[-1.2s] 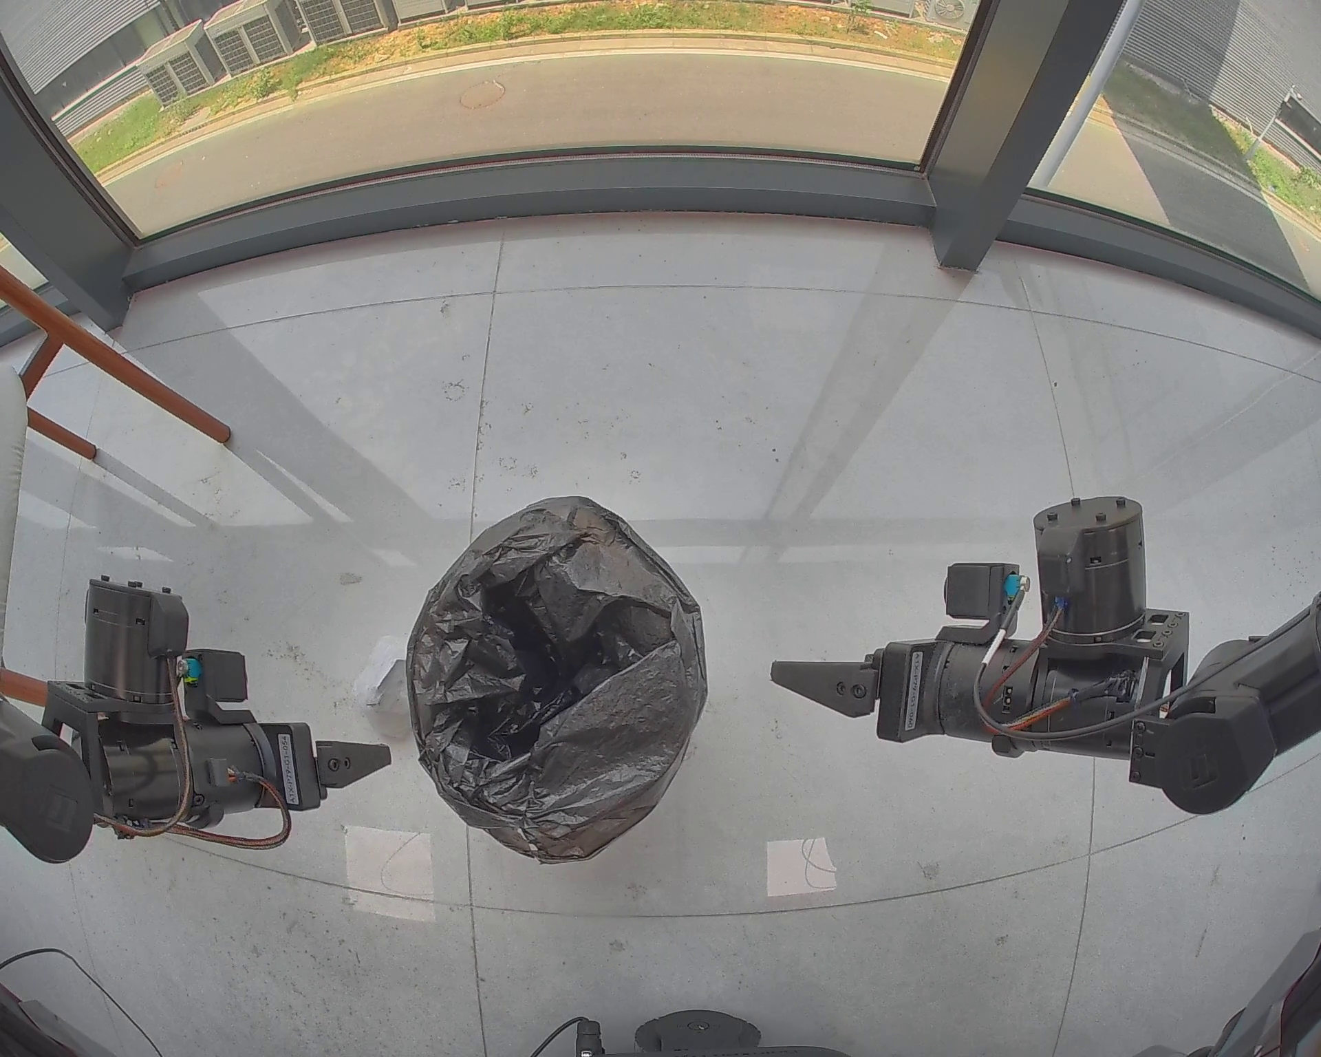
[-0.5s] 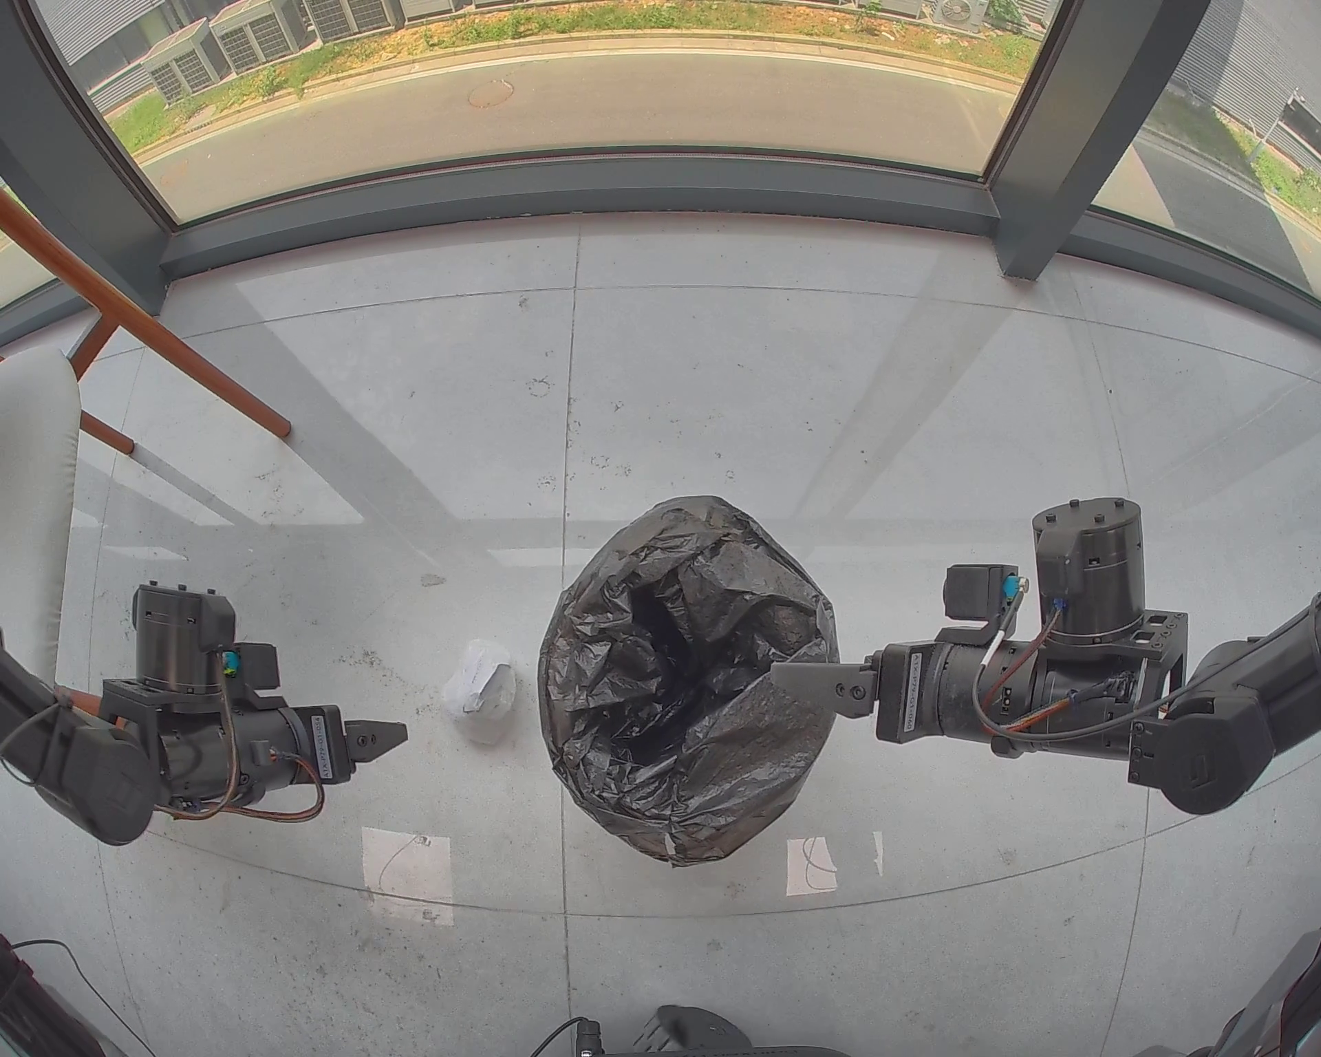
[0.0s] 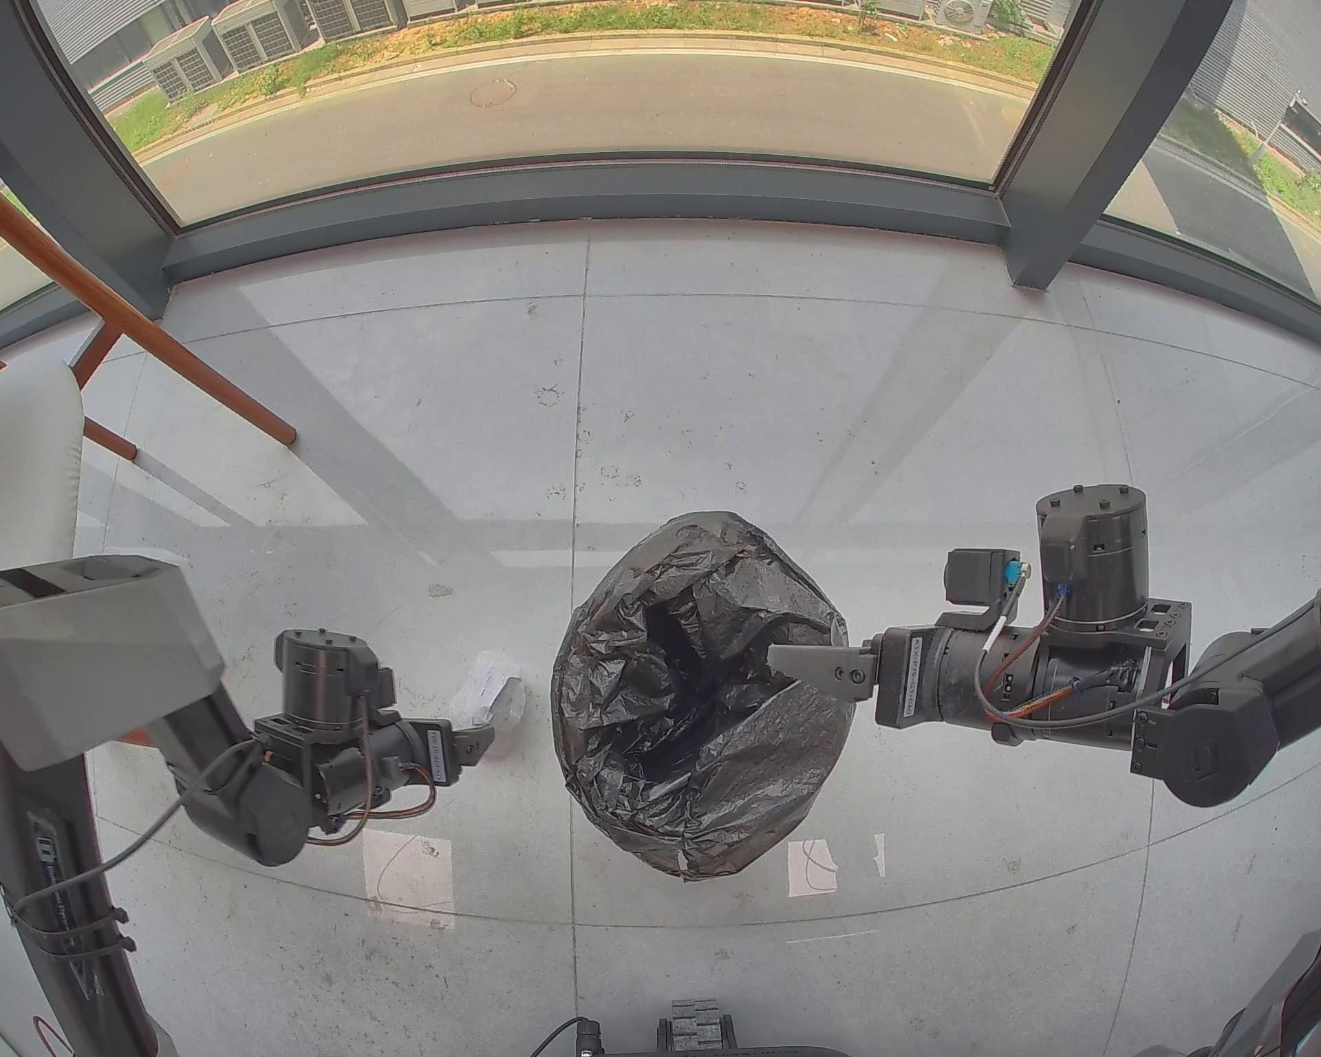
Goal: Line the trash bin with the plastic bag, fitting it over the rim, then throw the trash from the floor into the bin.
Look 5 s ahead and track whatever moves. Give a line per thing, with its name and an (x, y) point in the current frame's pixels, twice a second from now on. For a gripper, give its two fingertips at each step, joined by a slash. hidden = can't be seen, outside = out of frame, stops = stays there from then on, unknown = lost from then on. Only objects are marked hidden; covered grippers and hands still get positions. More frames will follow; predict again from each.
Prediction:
crumpled white trash: (489, 700) (489, 700) (489, 700) (487, 702) (448, 632) (503, 570) (606, 571) (661, 620) (679, 674) (687, 706) (685, 706)
robot's left gripper: (398, 731)/(487, 734) (447, 704)/(532, 717) (480, 712)/(526, 720) (492, 720)/(496, 721) (439, 646)/(444, 646) (489, 584)/(494, 584) (580, 573)/(587, 573) (642, 643)/(649, 644) (628, 654)/(682, 665) (558, 608)/(682, 625) (431, 521)/(548, 516)
robot's right gripper: (773, 660)/(864, 653) (776, 631)/(867, 627) (779, 620)/(870, 619) (790, 630)/(879, 628) (802, 655)/(890, 650) (791, 686)/(881, 677) (800, 707)/(890, 695) (805, 714)/(894, 703) (809, 715)/(898, 704) (862, 705)/(946, 704) (976, 671)/(1048, 682)

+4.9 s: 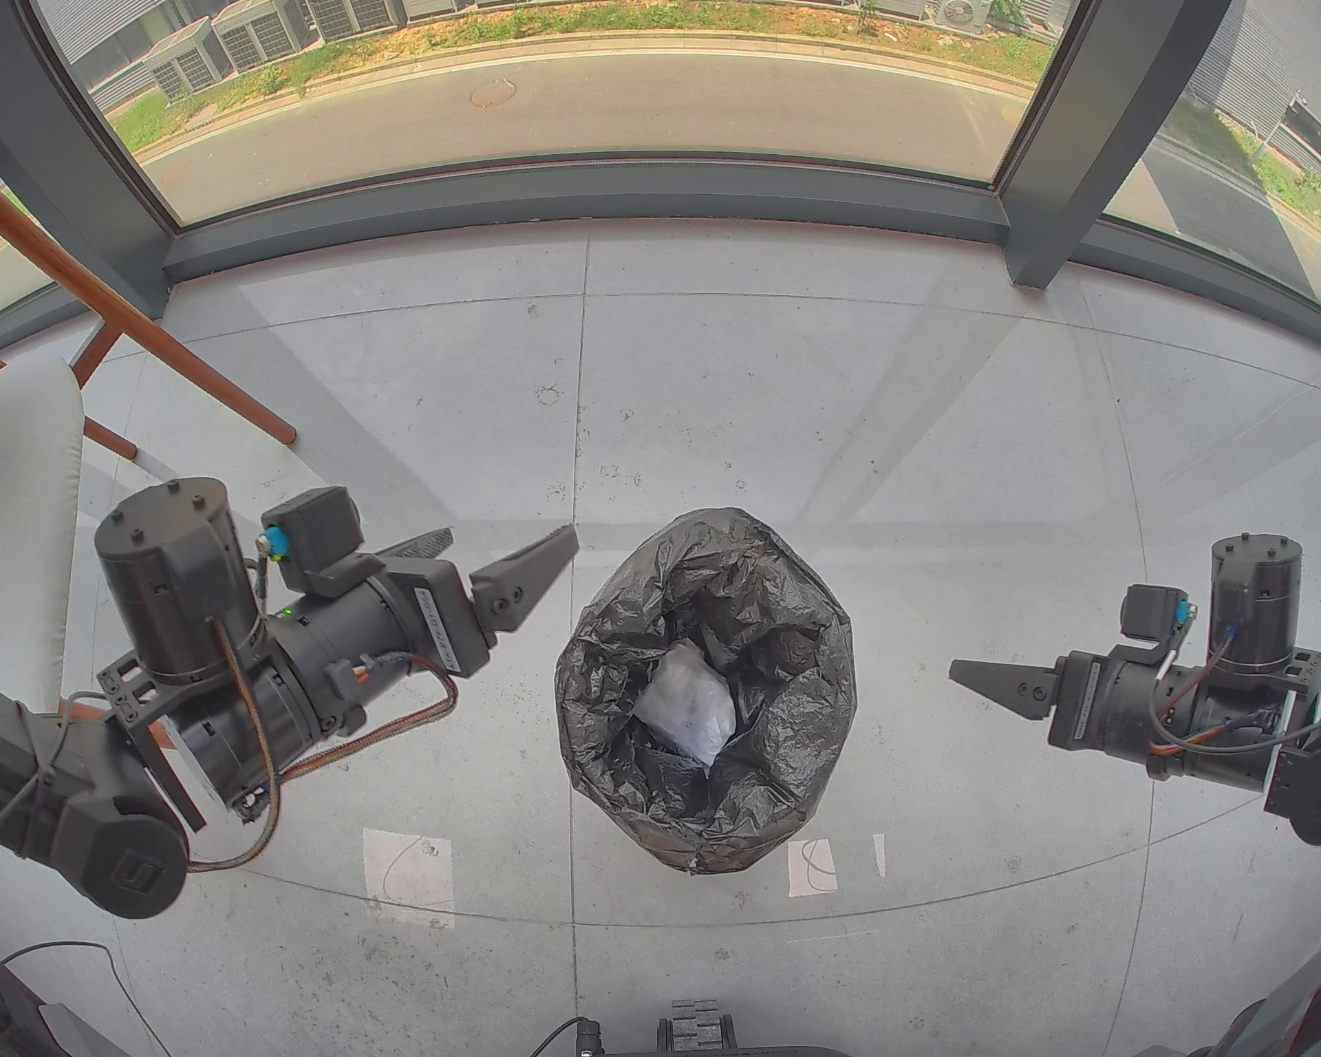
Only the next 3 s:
robot's left gripper: (446, 536)/(563, 534) (342, 464)/(450, 443) (121, 513)/(202, 488) (45, 724)/(118, 721) (74, 885)/(168, 931) (28, 875)/(116, 904) (66, 886)/(164, 941)
robot's right gripper: (959, 674)/(1032, 683) (1087, 610)/(1145, 636) (1235, 556)/(1283, 589) (1238, 757)/(1298, 748) (1230, 877)/(1303, 844) (1239, 885)/(1311, 836) (1245, 881)/(1315, 835)

